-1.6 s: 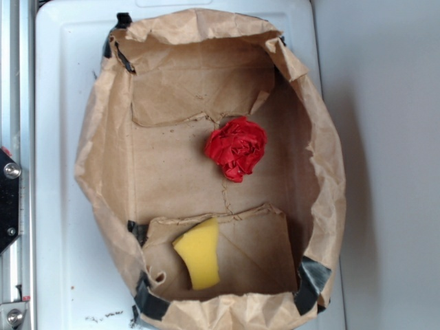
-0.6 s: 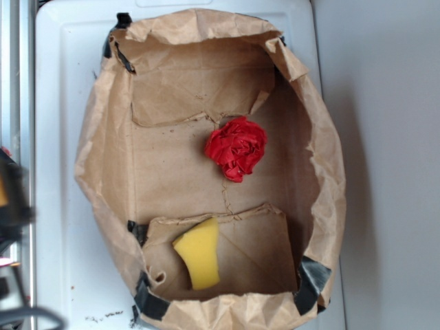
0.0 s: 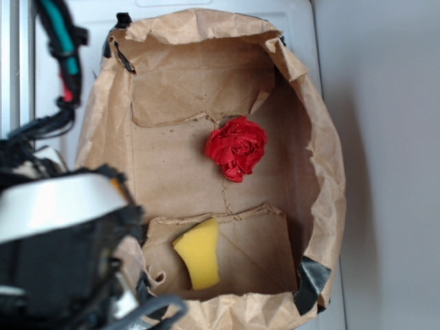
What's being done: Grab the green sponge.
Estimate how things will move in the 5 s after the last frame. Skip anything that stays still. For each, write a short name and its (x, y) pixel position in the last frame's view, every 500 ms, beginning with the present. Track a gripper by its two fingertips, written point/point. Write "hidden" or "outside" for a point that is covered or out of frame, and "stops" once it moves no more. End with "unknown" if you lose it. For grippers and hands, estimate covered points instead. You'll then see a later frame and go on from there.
black robot gripper: (58, 189)/(113, 265) (119, 189)/(162, 266) (180, 189)/(211, 268) (208, 189)/(234, 266) (223, 189)/(251, 258) (188, 236)/(256, 190) (182, 230)/(247, 196) (174, 238)/(240, 212) (172, 241)/(237, 220) (172, 241)/(237, 221) (171, 243)/(235, 226)

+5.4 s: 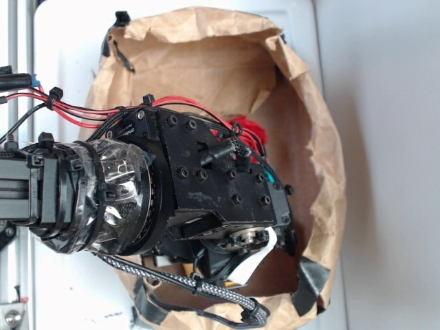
yellow sponge: (198, 253) hidden (208, 250) (215, 249) hidden hidden hidden (212, 249) hidden hidden hidden
black robot gripper: (168, 247)/(230, 230) (155, 249)/(217, 231) (141, 254)/(199, 234) (161, 249)/(219, 231) (175, 247)/(234, 232) (181, 248)/(238, 233) (186, 249)/(241, 234) (186, 249)/(235, 234) (189, 246)/(228, 234) (193, 244)/(222, 235) (194, 244)/(222, 235)

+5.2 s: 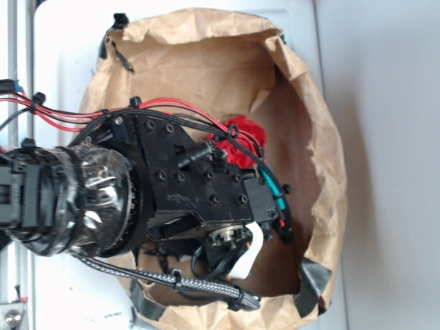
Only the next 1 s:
black robot gripper: (194, 244)/(223, 235) (195, 237)/(225, 227) (198, 228)/(230, 218)

